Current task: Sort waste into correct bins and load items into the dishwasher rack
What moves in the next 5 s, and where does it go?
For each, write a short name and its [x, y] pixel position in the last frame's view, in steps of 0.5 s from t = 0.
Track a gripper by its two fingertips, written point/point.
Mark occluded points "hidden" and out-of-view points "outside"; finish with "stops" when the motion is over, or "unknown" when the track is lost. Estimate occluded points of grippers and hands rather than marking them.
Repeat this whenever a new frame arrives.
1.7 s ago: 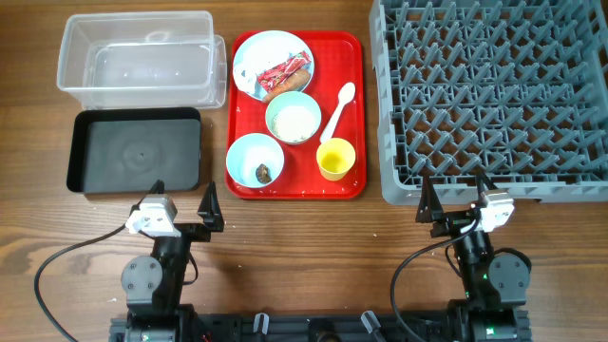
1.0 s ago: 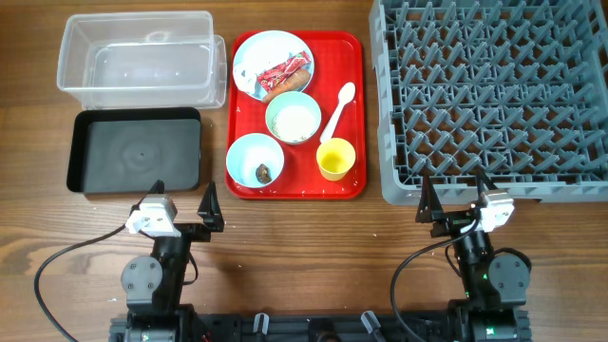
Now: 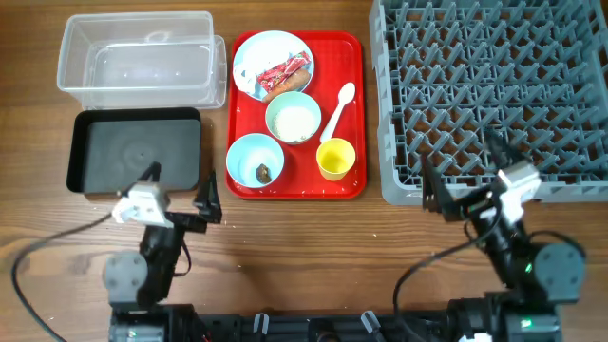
yellow cup: [335, 159] [334, 158] [333, 157] [333, 155] [323, 130] [306, 94] [311, 87] [318, 83] [379, 100] [412, 147] [419, 163]
robot's left gripper: [159, 163]/[211, 168] [177, 91]/[226, 89] [282, 120]/[319, 126] [311, 145]/[316, 145] [316, 136]/[316, 136] [291, 93]/[291, 93] [294, 93]/[294, 93] [296, 97]/[298, 92] [270, 100]/[280, 95] [243, 113]/[258, 109] [238, 118]/[252, 115]
robot's right gripper: [423, 153]/[482, 127] [406, 102]/[454, 78] [383, 109]/[412, 89] [398, 108]/[429, 100] [393, 111]/[423, 104] [343, 110]/[352, 91] [315, 109]/[322, 90] [317, 104]/[323, 88] [407, 109]/[430, 114] [425, 159]/[453, 168] [412, 143]/[441, 151]

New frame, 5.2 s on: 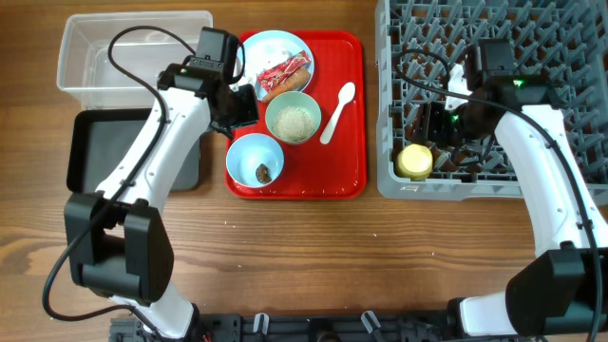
light blue bowl: [255, 161] [255, 161] [255, 161] [201, 152] [155, 139] [172, 136] [238, 151] [256, 165] stops
pale green bowl: [293, 118] [293, 118] [293, 118] [293, 118] [293, 118] [293, 118] [293, 118] [293, 118] [293, 118] [295, 119] [256, 120]
brown food scrap: [263, 174] [263, 174] hidden hidden [156, 158] [151, 164] stops
robot's left gripper: [240, 118]/[254, 115] [280, 148]/[297, 149] [283, 167]/[285, 167] [246, 138]/[246, 138] [145, 122]/[145, 122] [134, 114]/[134, 114] [261, 136]/[261, 136] [276, 172]/[289, 177] [306, 118]/[328, 134] [319, 134]/[320, 135] [318, 120]/[318, 120]
robot's right gripper: [410, 137]/[438, 144] [406, 104]/[452, 112] [406, 104]/[452, 112] [406, 104]/[452, 111] [406, 103]/[452, 111] stops

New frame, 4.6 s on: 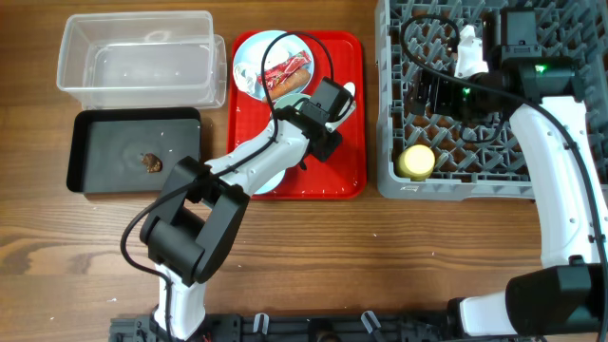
pale green bowl: [295, 119] [246, 120] [197, 121] [148, 123] [137, 111] [161, 111] [259, 108] [297, 128] [299, 131] [299, 131] [300, 125]
robot's left gripper: [320, 134]/[320, 134] [307, 105]/[307, 105] [180, 105]/[180, 105] [143, 105]/[143, 105] [123, 96]/[123, 96] [129, 95]/[129, 95] [295, 112]/[295, 112] [315, 132]/[320, 135] [283, 110]/[308, 115] [208, 111]/[237, 103] [168, 114]/[211, 93]
robot's right gripper: [406, 100]/[451, 107] [406, 100]/[451, 106] [406, 101]/[451, 107] [406, 104]/[451, 110] [406, 105]/[451, 111] [406, 105]/[451, 110] [406, 107]/[451, 110] [405, 109]/[451, 112] [388, 94]/[427, 95] [319, 116]/[340, 115] [326, 122]/[326, 122]

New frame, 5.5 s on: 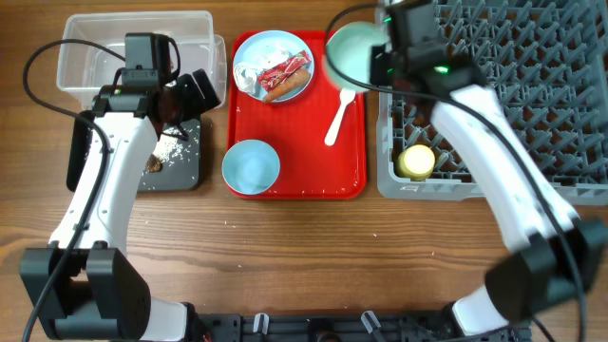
light blue bowl: [251, 167] [251, 167] [251, 167] [251, 167] [251, 167] [251, 167] [251, 167] [251, 167] [262, 154] [337, 88] [457, 42]
pale green bowl: [357, 57] hidden [458, 6] [446, 3] [439, 7] [420, 17] [410, 27] [407, 31] stops
robot's right gripper: [392, 55]/[392, 55] outside outside outside outside [407, 2]/outside [352, 44]/[385, 22] [273, 123]/[304, 124] [279, 165]/[279, 165] [411, 76]/[411, 76] [462, 40]/[462, 40]

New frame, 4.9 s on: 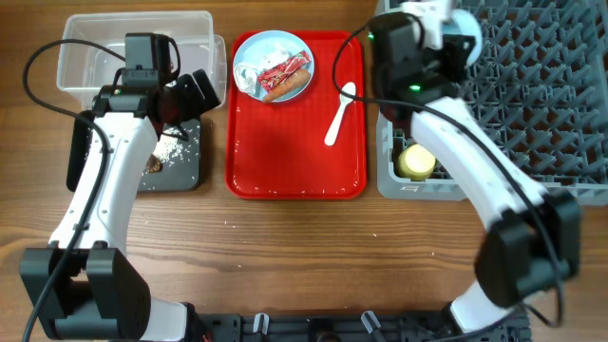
light blue bowl: [459, 38] [448, 60] [431, 67] hidden hidden [411, 87] stops
red wrapper: [283, 70] [283, 70] [283, 70] [283, 70] [283, 70] [283, 70] [279, 69] [268, 47] [206, 35] hidden [189, 64]
crumpled white napkin: [269, 55] [269, 55] [269, 55] [269, 55] hidden hidden hidden hidden hidden hidden [159, 73]
carrot: [287, 85] [287, 85] [287, 85] [287, 85] [287, 85] [287, 85] [290, 89] [292, 94] [292, 97] stops
light blue plate: [274, 66] [274, 66] [274, 66] [274, 66] [274, 66] [274, 66] [275, 70] [276, 74] stops
robot's left gripper: [168, 114]/[211, 93] [168, 114]/[211, 93] [168, 114]/[211, 93] [169, 107]/[211, 86] [203, 63]/[249, 57] [249, 53]/[289, 57] [274, 73]/[279, 74] [272, 65]/[272, 65] [172, 22]/[172, 22] [153, 51]/[195, 34] [254, 85]/[287, 93]
robot's right gripper: [471, 40]/[471, 40] [454, 47]/[454, 47] [421, 66]/[437, 48] [391, 33]/[443, 13] [369, 82]/[428, 63] [367, 100]/[424, 83] [367, 101]/[424, 84] [364, 102]/[420, 85] stops

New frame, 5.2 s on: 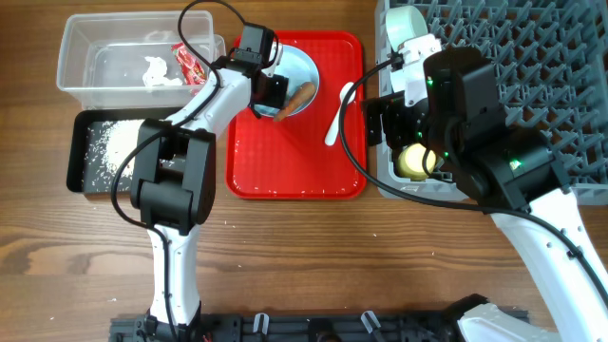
carrot: [295, 101] [295, 101] [295, 101] [295, 101] [294, 99] [291, 96] hidden hidden [165, 140] stops
light blue plate: [278, 81] [278, 81] [278, 81] [278, 81] [277, 83] [275, 86] [275, 86] [275, 86] [275, 86] [271, 88] [269, 89]
robot's left gripper: [258, 88]/[280, 94] [232, 34]/[232, 34] [167, 47]/[212, 44] [266, 70]/[302, 89] [285, 95]/[299, 104] [276, 85]/[281, 86] [152, 113]/[156, 109] [140, 154]/[152, 137] [109, 129]/[146, 93] stops
robot's right gripper: [362, 105]/[418, 87] [362, 103]/[418, 86] [362, 103]/[417, 85] [362, 103]/[417, 85] [361, 103]/[417, 85] [362, 105]/[417, 87] [362, 107]/[417, 90] [359, 105]/[414, 87] [306, 63]/[338, 64] [297, 90]/[315, 96] [308, 97]/[308, 97]

